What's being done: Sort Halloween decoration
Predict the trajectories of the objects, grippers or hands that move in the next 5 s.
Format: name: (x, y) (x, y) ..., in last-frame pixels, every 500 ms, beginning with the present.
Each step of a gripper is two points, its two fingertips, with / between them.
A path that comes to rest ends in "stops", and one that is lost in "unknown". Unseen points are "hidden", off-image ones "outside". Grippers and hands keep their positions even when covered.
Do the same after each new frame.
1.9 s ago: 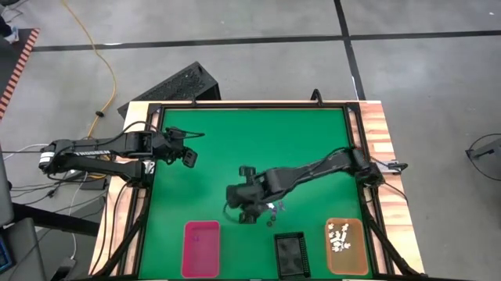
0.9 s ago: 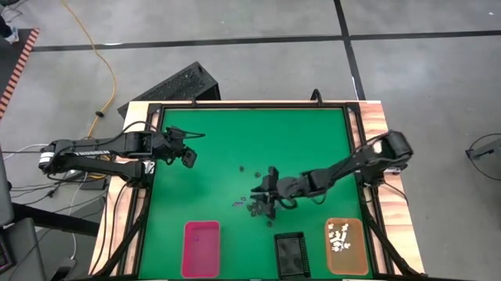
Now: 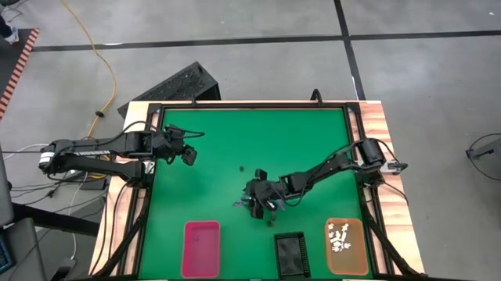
purple bat decoration: (243, 198) (243, 198) (243, 198) (243, 198) (240, 198) (224, 211) (210, 232) stops
robot's right gripper: (241, 200)/(243, 191) (242, 200)/(243, 191) (242, 199)/(243, 192) (242, 200)/(242, 196) (242, 198)/(242, 198) (222, 204)/(222, 204) (208, 233)/(207, 230) (228, 216)/(227, 209) (234, 208)/(232, 203) (234, 208)/(232, 202) (235, 206)/(235, 206)

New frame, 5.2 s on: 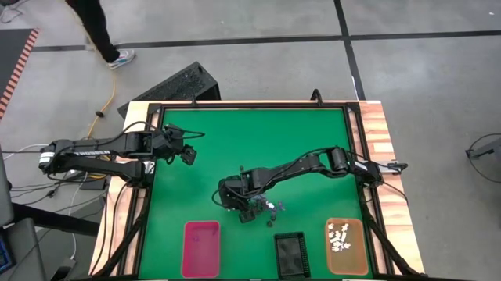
robot's right gripper: (234, 205)/(234, 205) (215, 210)/(215, 210) (218, 210)/(217, 204) (214, 214)/(211, 209) (217, 211)/(213, 203) (219, 220)/(213, 210) (218, 215)/(215, 207) (217, 211)/(216, 209) (210, 206)/(210, 206) (205, 207)/(204, 206) (214, 205)/(211, 198)

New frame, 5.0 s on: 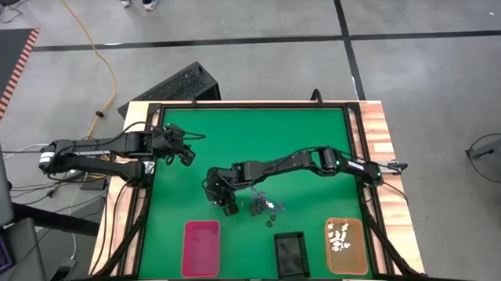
purple bat decoration: hidden hidden hidden hidden (215, 207) hidden (209, 232) stops
robot's right gripper: (214, 205)/(211, 198) (216, 208)/(214, 202) (216, 205)/(216, 205) (214, 202)/(214, 202) (209, 211)/(209, 211) (207, 229)/(205, 227) (218, 212)/(217, 209) (244, 202)/(243, 199) (240, 202)/(240, 199) (240, 206)/(239, 203) (240, 203)/(240, 197)

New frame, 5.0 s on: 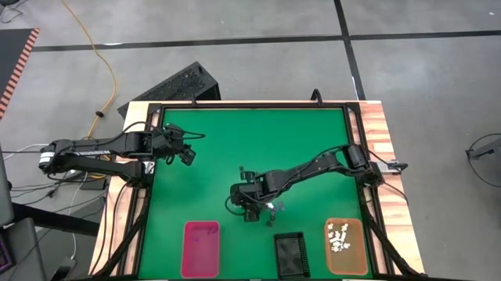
purple bat decoration: hidden hidden hidden hidden hidden hidden hidden (226, 227) (219, 232) (211, 236) (205, 240)
robot's right gripper: (240, 203)/(240, 197) (242, 202)/(242, 196) (240, 204)/(240, 197) (240, 204)/(240, 198) (241, 206)/(241, 200) (243, 203)/(243, 203) (239, 204)/(239, 204) (219, 226)/(218, 226) (214, 231)/(213, 228) (233, 189)/(234, 184) (254, 189)/(256, 183)

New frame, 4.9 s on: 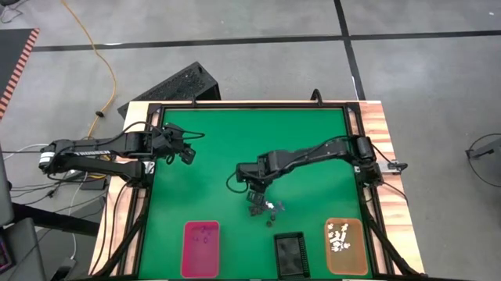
robot's right gripper: (255, 186)/(257, 181) (253, 192)/(256, 184) (250, 190)/(253, 183) (253, 190)/(255, 185) (248, 186)/(248, 186) (263, 192)/(267, 185) (257, 190)/(265, 182) (257, 190)/(264, 183) (260, 186)/(261, 184) (252, 186)/(252, 186) (222, 212)/(222, 212)

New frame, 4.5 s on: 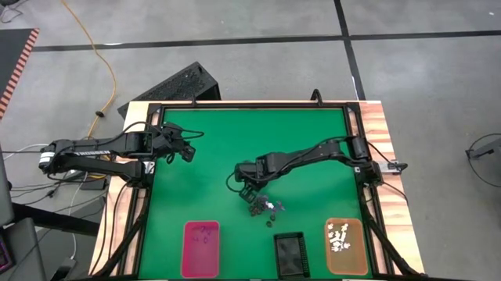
purple bat decoration: hidden hidden (210, 225) (198, 235) (193, 239) stops
robot's right gripper: (252, 186)/(252, 186) (222, 212)/(222, 212) (211, 223)/(211, 223) (208, 231)/(207, 223) (248, 203)/(252, 197) (250, 199)/(254, 192) (253, 198)/(255, 196) (243, 196)/(243, 196) (211, 225)/(211, 225) (210, 233)/(208, 225) (253, 195)/(255, 187)

